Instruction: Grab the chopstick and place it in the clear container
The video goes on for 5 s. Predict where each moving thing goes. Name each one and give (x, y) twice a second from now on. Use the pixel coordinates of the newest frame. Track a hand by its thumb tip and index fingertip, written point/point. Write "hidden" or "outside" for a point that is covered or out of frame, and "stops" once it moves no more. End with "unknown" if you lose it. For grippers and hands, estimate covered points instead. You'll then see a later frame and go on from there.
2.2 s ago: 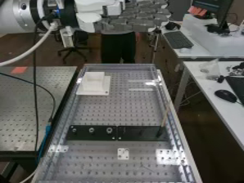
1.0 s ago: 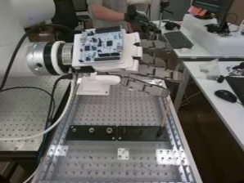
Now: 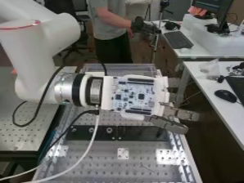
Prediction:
five-fingered robot hand: (160, 78)/(178, 82) (163, 82)/(181, 86) (166, 87)/(183, 90) (167, 91)/(184, 93) (163, 94)/(180, 95) (162, 99)/(180, 99) (162, 103)/(182, 103) (161, 102)/(177, 104) (162, 103)/(174, 104) (162, 105)/(171, 104) (163, 106)/(169, 105)
human hand in black glove on the left: (151, 30)/(159, 32) (151, 32)/(158, 33) (152, 33)/(158, 35) (152, 35)/(157, 36) (152, 36)/(156, 38) (152, 36)/(156, 39) stops

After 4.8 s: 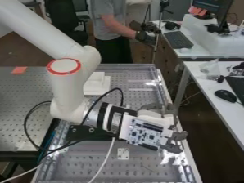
wooden chopstick: (165, 116) (165, 116) (165, 116) (165, 116) (165, 116) (165, 115) (166, 115) hidden hidden (155, 49) (150, 53)
five-fingered robot hand: (162, 106)/(169, 105) (163, 106)/(170, 105) (164, 107)/(170, 106) (164, 108)/(168, 108) (164, 108)/(168, 108) (164, 109)/(168, 108) (164, 106)/(169, 106) (166, 92)/(170, 92) (167, 78)/(172, 79) (157, 46)/(162, 46) (150, 46)/(154, 46)
human hand in black glove on the left: (153, 38)/(156, 40) (153, 38)/(156, 40) (153, 39)/(156, 41) (153, 39)/(156, 41) (153, 38)/(156, 40) (154, 37)/(157, 39) (154, 35)/(157, 37) (153, 26)/(156, 28) (151, 17)/(154, 19) outside (147, 10)/(150, 12)

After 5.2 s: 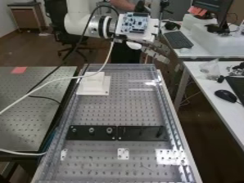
wooden chopstick: (148, 54) (144, 68) (142, 74) (139, 78) (138, 80) (140, 81) stops
five-fingered robot hand: (147, 49)/(151, 49) (144, 65)/(150, 65) (143, 71)/(148, 72) (141, 76)/(146, 77) (139, 76)/(148, 78) (141, 74)/(156, 77) (141, 72)/(157, 76) (143, 65)/(162, 71) (151, 36)/(175, 40) (158, 14)/(182, 16) (157, 3)/(179, 6)
human hand in black glove on the left: (147, 10)/(150, 12) (146, 20)/(149, 22) (146, 22)/(148, 24) (144, 25)/(147, 26) (143, 26)/(146, 27) (144, 24)/(148, 26) (144, 23)/(150, 25) (147, 18)/(153, 20) outside outside outside

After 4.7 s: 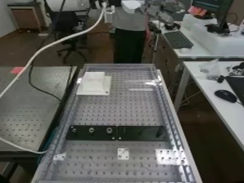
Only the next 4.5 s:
five-fingered robot hand: (160, 6)/(184, 8) (154, 2)/(176, 6) outside outside outside outside outside outside outside outside
bare human hand on the right: (147, 39)/(148, 43) (148, 37)/(149, 41) (157, 39)/(162, 41) (166, 40)/(174, 41) (170, 41)/(179, 41) (170, 40)/(179, 41) (170, 40)/(180, 40) (170, 40)/(180, 39) (170, 39)/(181, 39) (170, 39)/(181, 38)

